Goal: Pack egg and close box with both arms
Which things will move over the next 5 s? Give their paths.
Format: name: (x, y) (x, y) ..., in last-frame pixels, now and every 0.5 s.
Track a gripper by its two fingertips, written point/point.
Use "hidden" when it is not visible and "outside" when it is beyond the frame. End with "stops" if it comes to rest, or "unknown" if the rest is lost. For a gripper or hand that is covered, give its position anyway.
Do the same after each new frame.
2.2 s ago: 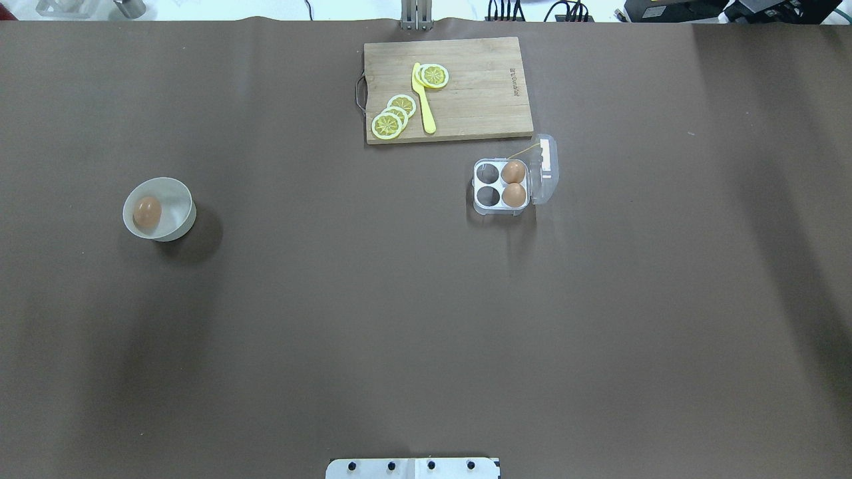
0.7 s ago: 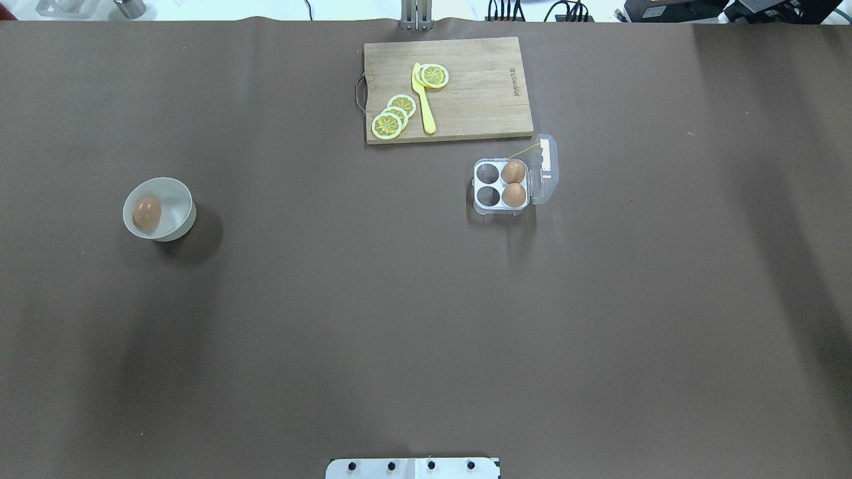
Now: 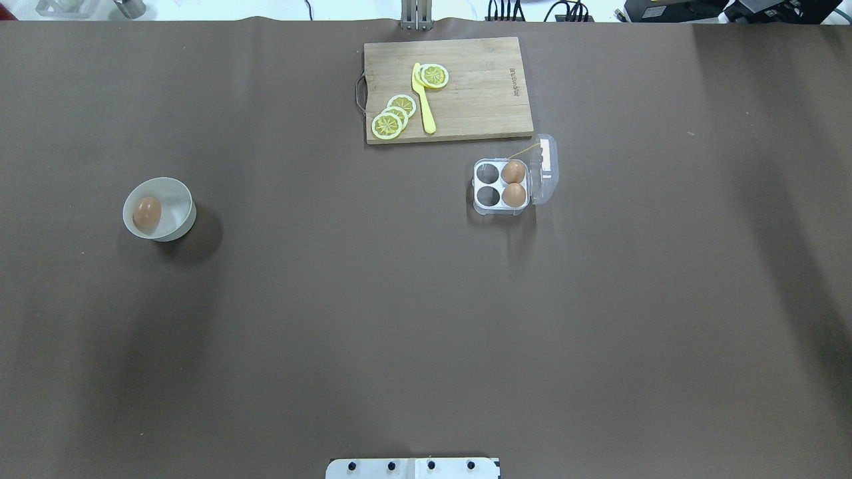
robot's left gripper: outside outside outside outside (25, 107)/(82, 113) (85, 145)/(141, 152) (118, 174)/(168, 175) (131, 187)/(175, 188) (133, 195)/(173, 197) (133, 202)/(172, 204) (130, 208)/(169, 211)

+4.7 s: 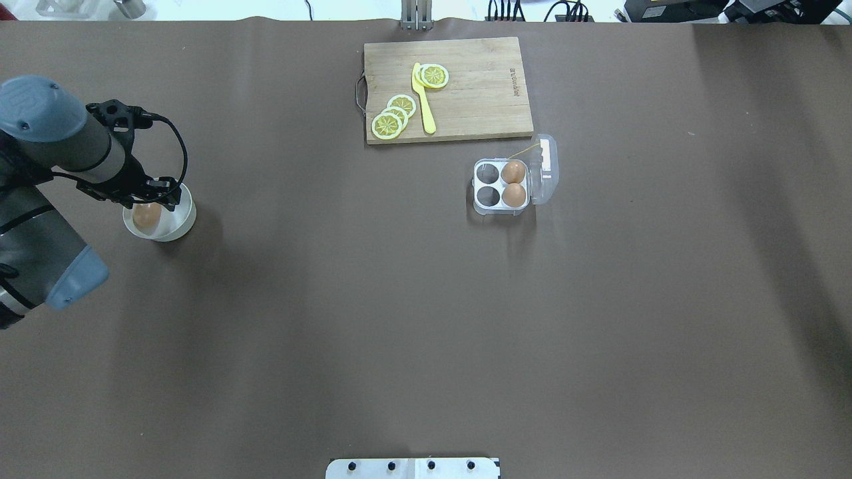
brown egg: (146, 212) (144, 214) (145, 217) (151, 220) (159, 222) (160, 222) (166, 216) (197, 186) (227, 157) (287, 140) (380, 152)
robot's left gripper: (134, 204)/(173, 207) (128, 211)/(167, 213) (131, 214)/(170, 217) (139, 218)/(177, 221) (142, 217)/(181, 220) (144, 217)/(181, 221) (153, 216)/(180, 219) (140, 207)/(167, 209) (153, 159)/(180, 158) (278, 140)/(303, 131) (377, 151)/(399, 140)

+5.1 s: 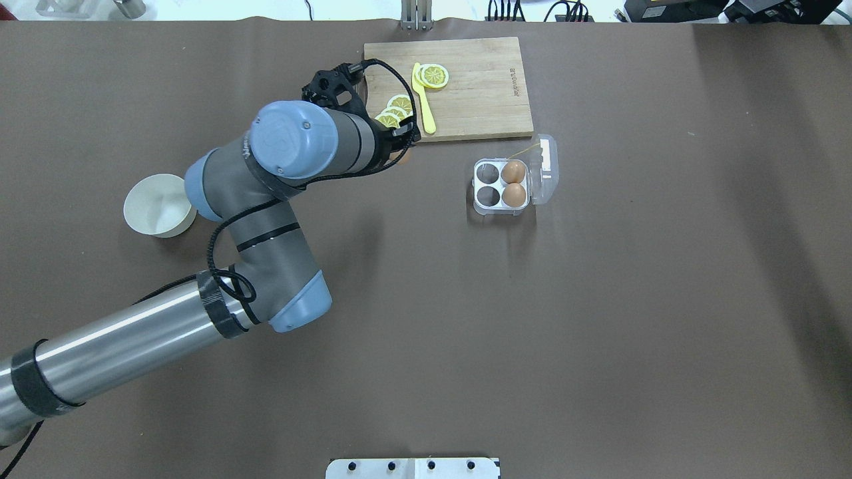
brown egg: (399, 154) (446, 158) (467, 151) (473, 153) (478, 154) (481, 161) (486, 168) stops
robot's left gripper: (389, 152)/(412, 141) (435, 157)/(459, 146) (457, 161)/(480, 153) (465, 164)/(488, 156) (468, 164)/(491, 157) (471, 172)/(494, 164) (469, 177)/(502, 167) (465, 174)/(510, 161) (413, 144)/(459, 128) (325, 125)/(375, 111) (262, 93)/(315, 79)
robot's right gripper: outside outside outside outside outside outside outside outside (851, 153)/outside (777, 156)/(810, 159) (713, 169)/(716, 169)

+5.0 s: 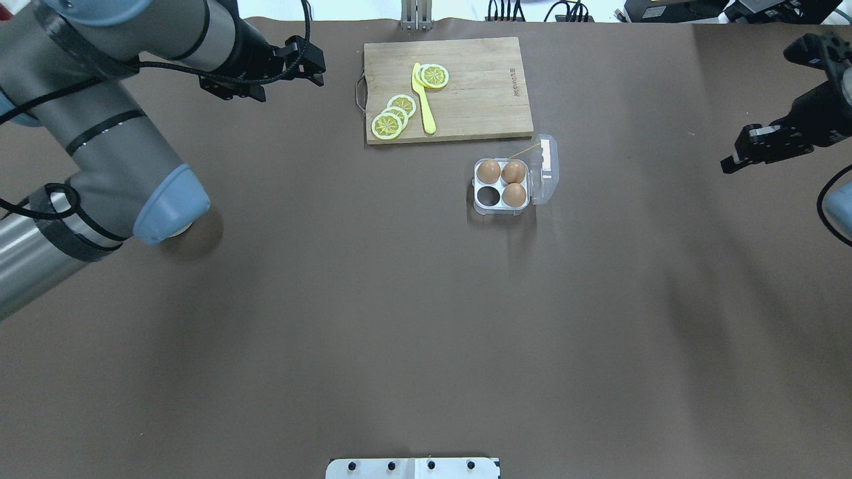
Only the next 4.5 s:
robot's left gripper: (266, 95)/(319, 81) (231, 77)/(284, 63) (223, 73)/(276, 59) (218, 73)/(271, 60) (197, 77)/(250, 67) (137, 81)/(190, 79) (31, 75)/(88, 82) outside outside outside
robot's right gripper: (720, 168)/(725, 168) (634, 173)/(634, 173) (579, 171)/(579, 171) (539, 169)/(539, 169) (462, 172)/(463, 172) (430, 148)/(454, 158) (568, 124)/(619, 126) (767, 118)/(821, 110) outside outside

